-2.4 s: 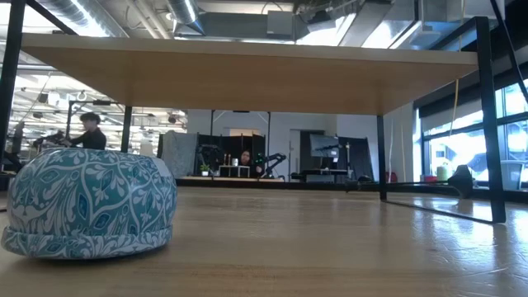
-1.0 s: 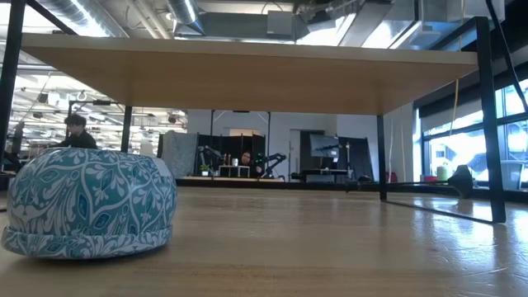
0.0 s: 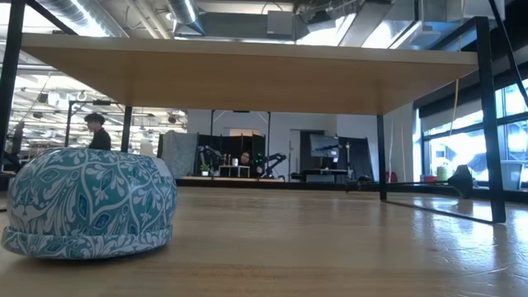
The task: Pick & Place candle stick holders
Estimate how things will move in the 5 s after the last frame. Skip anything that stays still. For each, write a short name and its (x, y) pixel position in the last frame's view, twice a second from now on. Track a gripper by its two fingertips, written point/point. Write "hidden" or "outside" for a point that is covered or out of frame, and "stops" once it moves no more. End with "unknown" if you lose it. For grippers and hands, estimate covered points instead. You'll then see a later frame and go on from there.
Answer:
purple patterned ceramic pot: hidden hidden hidden hidden hidden hidden hidden hidden hidden (215, 5) (210, 15)
robot's right gripper: outside outside outside outside outside outside outside outside outside outside outside/(174, 11)

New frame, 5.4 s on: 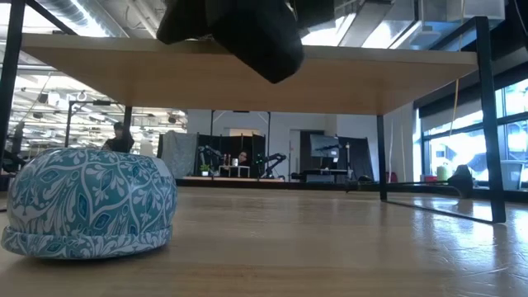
purple patterned ceramic pot: hidden hidden (218, 21) (223, 21) (229, 22) (233, 23) stops
robot's right gripper: outside/(167, 19) outside/(175, 18) outside/(160, 1) outside/(164, 4) outside/(173, 4) outside/(183, 7) outside outside outside outside outside

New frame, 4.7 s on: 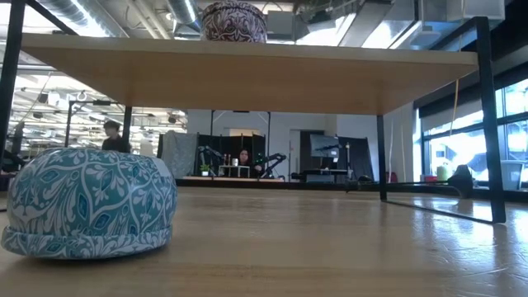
purple patterned ceramic pot: (234, 23) (234, 23) (234, 23) (234, 23) (234, 23) (238, 25) (249, 27) (256, 28) stops
robot's left gripper: outside outside outside (169, 5)/(169, 5) (183, 13)/(183, 13) (197, 14)/(197, 13) (213, 21)/(213, 21) (198, 37)/(198, 37) (209, 2)/(209, 2) outside outside

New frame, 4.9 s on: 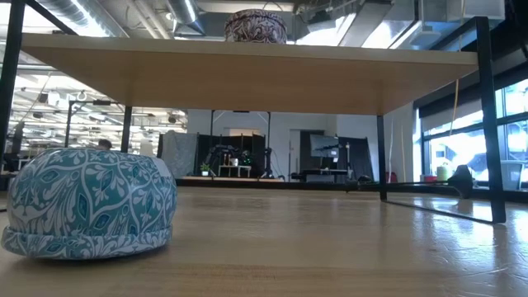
robot's left gripper: outside outside outside outside (112, 24)/(112, 24) (57, 73)/(57, 73) (44, 82)/(44, 82) (41, 80)/(41, 80) (32, 82)/(32, 82) (35, 81)/(35, 81) (39, 80)/(39, 80)
robot's right gripper: outside outside outside outside outside outside outside/(348, 0) (353, 10)/(368, 21) (357, 15)/(372, 24) (374, 37)/(391, 41) (378, 82)/(391, 82)

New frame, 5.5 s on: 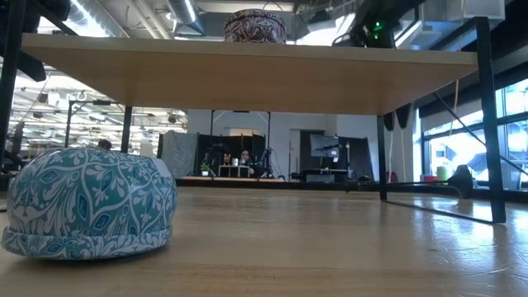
black candlestick holder: (415, 184) (415, 184) (415, 184) (415, 184) (416, 184) (418, 184) (423, 183) (416, 172) hidden (293, 25) (269, 4)
robot's left gripper: (42, 78)/(42, 78) (42, 78)/(42, 78) (42, 77)/(42, 77) (42, 76)/(42, 76) (43, 76)/(43, 76) (44, 75)/(44, 75) (51, 73)/(51, 73) (52, 73)/(52, 73) (63, 70)/(63, 70) (66, 69)/(66, 69) (60, 71)/(60, 71)
robot's right gripper: (389, 118)/(402, 115) (396, 138)/(408, 135) (396, 153)/(408, 151) (398, 165)/(411, 162) (396, 172)/(410, 169) (403, 179)/(416, 176) (418, 176)/(419, 176) (399, 150)/(400, 150) (333, 68)/(334, 68) outside outside

